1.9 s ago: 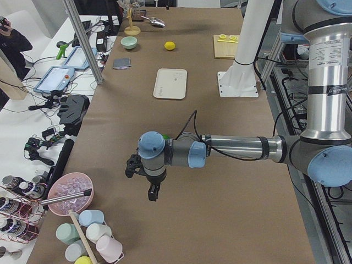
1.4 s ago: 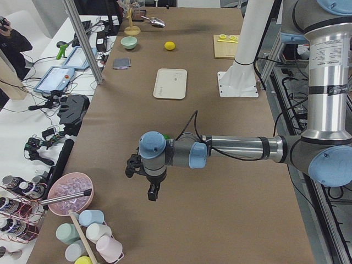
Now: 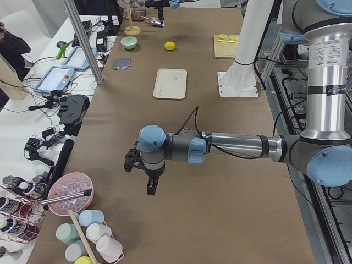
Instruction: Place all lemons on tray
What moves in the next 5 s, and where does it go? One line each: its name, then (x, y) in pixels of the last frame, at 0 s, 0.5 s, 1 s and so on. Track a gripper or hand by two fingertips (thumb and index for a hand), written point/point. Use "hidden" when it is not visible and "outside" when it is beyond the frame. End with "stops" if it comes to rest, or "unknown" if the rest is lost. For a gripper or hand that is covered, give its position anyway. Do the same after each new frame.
yellow lemon: (170, 46) (170, 46) (170, 46) (170, 46) (170, 46) (170, 46) (168, 46) (164, 48) (163, 53) (167, 64) hidden
green lime: hidden hidden hidden (164, 139) (164, 139) (165, 139) (165, 133) (162, 114) (162, 98) (166, 87) (167, 86)
bystander's hand: (3, 29)/(3, 23) (3, 32)/(2, 27) (3, 34)/(2, 30) (3, 36)/(1, 33) (4, 37)/(1, 34) (4, 37)/(1, 34) (3, 37)/(1, 34) outside outside outside outside
robot's left gripper: (154, 191)/(159, 172) (154, 182)/(158, 163) (155, 150)/(157, 135) (157, 146)/(159, 132) (159, 146)/(162, 133) (163, 146)/(165, 134) (167, 143)/(168, 135) (164, 124)/(166, 117) (165, 100)/(166, 93) (168, 90)/(169, 84) (168, 91)/(169, 85)
robot's right gripper: (162, 24)/(163, 19) (163, 33)/(164, 29) (164, 40)/(165, 35) (168, 45)/(168, 39) (170, 46)/(170, 41) (171, 47)/(171, 42) (170, 46)/(170, 42) (163, 46)/(164, 42) (164, 55)/(165, 52) (169, 65)/(169, 63) (171, 69)/(171, 66)

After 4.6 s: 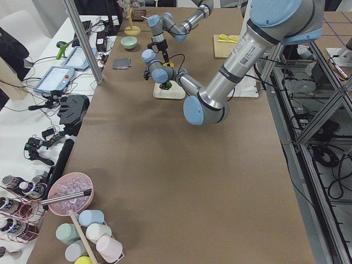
bystander's hand: outside outside outside outside outside (7, 32)/(5, 25) (7, 31)/(5, 25) (7, 30)/(5, 24) (9, 32)/(5, 28) (10, 37)/(3, 36) (8, 41)/(2, 39)
robot's left gripper: (168, 90)/(169, 84) (168, 92)/(169, 84) (163, 92)/(164, 81) (152, 100)/(154, 89) (132, 134)/(140, 123) (146, 174)/(151, 157) (154, 187)/(157, 168) (157, 192)/(159, 173) (157, 193)/(159, 174) (154, 195)/(157, 176) (155, 196)/(158, 177)
robot's right gripper: (170, 67)/(169, 64) (171, 70)/(171, 67) (170, 70)/(169, 66) (158, 56)/(158, 53) (157, 41)/(158, 39) (164, 33)/(165, 31) (166, 23)/(167, 19) (165, 14)/(166, 9) (165, 6)/(167, 2) stops

